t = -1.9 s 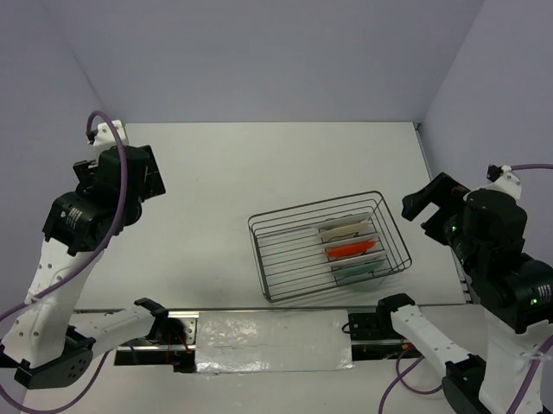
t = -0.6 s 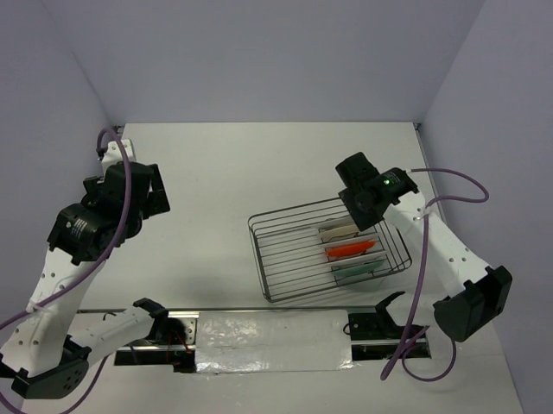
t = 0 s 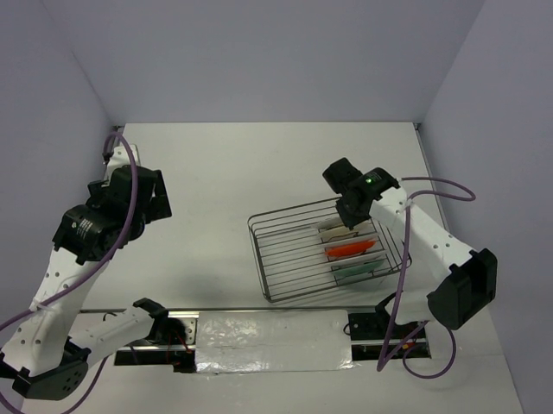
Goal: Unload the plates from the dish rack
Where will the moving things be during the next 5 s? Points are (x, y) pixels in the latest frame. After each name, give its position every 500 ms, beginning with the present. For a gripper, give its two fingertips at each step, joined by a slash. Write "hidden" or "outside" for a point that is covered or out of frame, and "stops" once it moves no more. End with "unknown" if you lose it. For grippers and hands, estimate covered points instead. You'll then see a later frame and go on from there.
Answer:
wire dish rack: (327, 246) (322, 240) (322, 238) stops
white plate with orange sunburst: (341, 222) (338, 203) (295, 166) (266, 163) (222, 161) (199, 178) (197, 189) stops
white plate with dark rim and emblem: (347, 241) (342, 231) (341, 230) (341, 229) (341, 229) (341, 229) (341, 229) (341, 229) (340, 228) (337, 210) (312, 184)
white plate with red characters: (354, 260) (351, 249) (350, 247) (350, 247) (350, 247) (350, 247) (350, 247) (350, 247) (349, 245) stops
small cream plate: (344, 231) (338, 222) (337, 220) (337, 220) (337, 220) (337, 220) (337, 220) (337, 220) (335, 219) (330, 207) (333, 216)
small orange plate: (350, 249) (346, 238) (345, 237) (345, 236) stops
small teal patterned plate: (358, 269) (356, 257) (355, 256) (355, 255) (355, 255) (355, 255) (355, 255) (355, 255) (354, 253) stops
robot's left gripper: (120, 209)/(159, 201) (126, 203)/(165, 196) (186, 158)/(218, 151) (226, 163)/(252, 158) (214, 165)/(214, 165) (178, 192)/(178, 192) (165, 221)/(185, 202) (171, 195)/(202, 186) (166, 201)/(198, 195) (175, 192)/(207, 186) (239, 161)/(255, 152)
robot's right gripper: (345, 215)/(347, 220) (350, 199)/(352, 203) (333, 158)/(333, 158) (297, 160)/(297, 160) (283, 156)/(305, 157) (337, 157)/(366, 175) (354, 189)/(379, 211) (354, 211)/(366, 223) (354, 221)/(356, 224) (364, 196)/(366, 199) (346, 177)/(347, 177)

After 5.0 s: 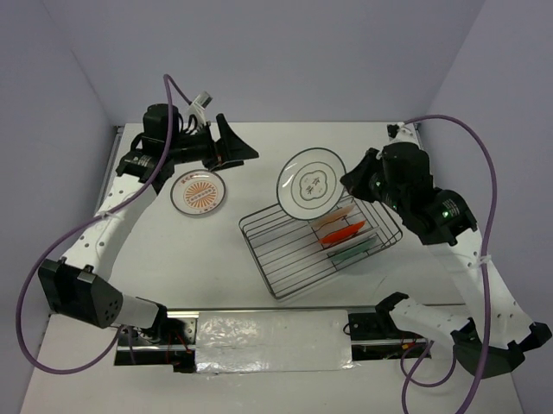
wire dish rack: (319, 235) (319, 235) (319, 235) (319, 235) (319, 235) (319, 235) (314, 233) (308, 228) stops
white plate with dark rim and emblem: (311, 184) (280, 162) (204, 155) (199, 186) stops
white plate with red characters: (348, 242) (348, 242) (348, 242) (348, 242) (348, 242) (348, 242) (347, 237) (346, 217) (316, 192) (279, 174) (232, 167)
small cream plate: (333, 216) (333, 216) (333, 216) (333, 216) (333, 216) (333, 216) (327, 213) (319, 208) stops
small orange plate: (342, 233) (342, 233) (342, 233) (342, 233) (342, 233) (342, 233) (338, 228) (329, 219) stops
small teal patterned plate: (353, 250) (353, 250) (353, 250) (353, 250) (353, 250) (353, 250) (351, 245) (347, 236) stops
robot's left gripper: (242, 162)/(257, 153) (254, 170)/(256, 169) (187, 170)/(187, 170) (183, 200)/(185, 197) (162, 215)/(182, 195) (166, 206)/(194, 193) (167, 216)/(196, 206) (176, 208)/(205, 199) (224, 171)/(242, 162) (248, 174)/(257, 169) (187, 171)/(188, 171)
robot's right gripper: (342, 177)/(343, 177) (312, 151)/(313, 152) (334, 160)/(364, 177) (357, 182)/(388, 198) (358, 207)/(390, 224) (358, 227)/(373, 239) (361, 234)/(365, 238) (368, 216)/(370, 219) (349, 190)/(350, 190) (304, 165)/(305, 166) (316, 162)/(345, 174)

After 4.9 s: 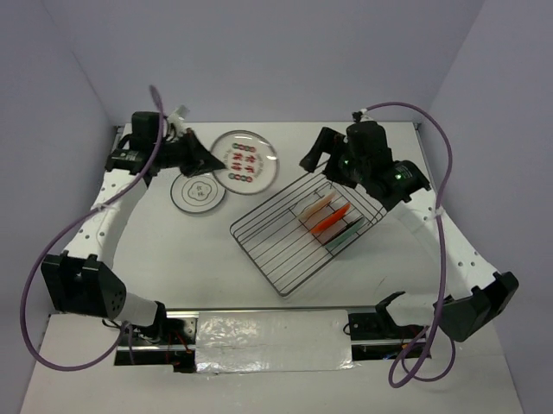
white plate with red characters: (244, 162) (194, 181) (197, 186) stops
small cream plate: (317, 207) (317, 207) (317, 207) (317, 207) (317, 201) (316, 183) (343, 166) (371, 159) (372, 169) stops
robot's left gripper: (222, 166)/(222, 166) (178, 187)/(181, 184) (170, 205)/(195, 190) (177, 202)/(206, 193) (173, 209)/(203, 202) (174, 207)/(204, 200) (179, 206)/(208, 199) (195, 200)/(222, 197) (202, 206)/(228, 205) (192, 203)/(221, 200) (185, 199)/(215, 195)
robot's right gripper: (302, 161)/(329, 173) (327, 173)/(359, 181) (325, 180)/(356, 190) (316, 190)/(339, 201) (319, 203)/(324, 206) (329, 190)/(331, 192) (370, 153)/(372, 155) (384, 170)/(386, 173) (380, 165)/(392, 184) (357, 133)/(376, 148) (327, 182)/(342, 190)

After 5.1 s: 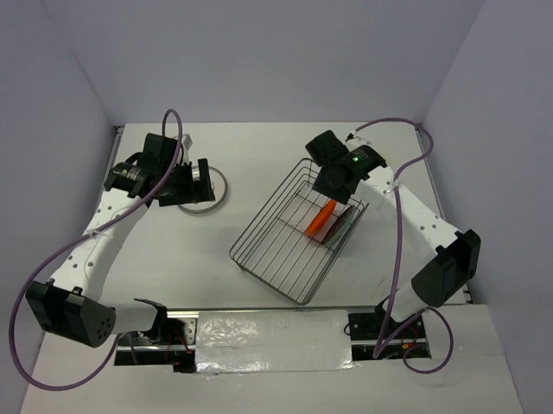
wire dish rack: (301, 230) (301, 230) (297, 229) (289, 225) (289, 225) (289, 225) (289, 225) (289, 225) (283, 224) (276, 221) (274, 221)
small orange plate: (321, 216) (321, 217) (323, 212) (349, 149) (379, 147) (370, 160) (367, 165) stops
small teal patterned plate: (339, 226) (339, 226) (335, 223) (326, 216) (326, 216) (326, 216) (326, 216) (326, 216) (322, 213) (357, 161) (377, 159)
robot's left gripper: (183, 202)/(214, 198) (180, 212)/(211, 208) (182, 213)/(213, 210) (183, 213)/(213, 210) (184, 211)/(214, 208) (181, 215)/(212, 212) (176, 204)/(208, 200) (172, 200)/(204, 197) (173, 209)/(204, 206) stops
robot's right gripper: (323, 189)/(338, 197) (325, 209)/(334, 213) (332, 211)/(335, 212) (374, 159)/(375, 160) (390, 161)/(391, 162) (379, 163)/(388, 180) (328, 146)/(355, 161) (326, 207)/(345, 214) (331, 211)/(334, 212) (355, 166)/(357, 167) (385, 172)/(386, 173)

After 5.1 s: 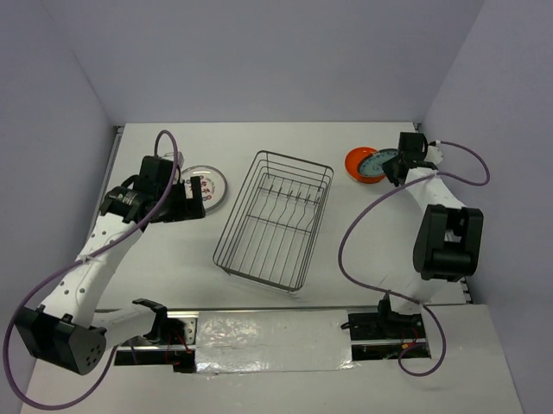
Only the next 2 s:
small teal patterned plate: (380, 163) (367, 164) stops
robot's left gripper: (173, 216)/(204, 212) (165, 215)/(197, 210) (149, 173)/(182, 164) (105, 201)/(140, 183) (110, 218)/(146, 201)
robot's right gripper: (387, 171)/(388, 172) (367, 162)/(381, 179) (377, 162)/(407, 177) (400, 203)/(437, 214) (402, 209)/(440, 219)

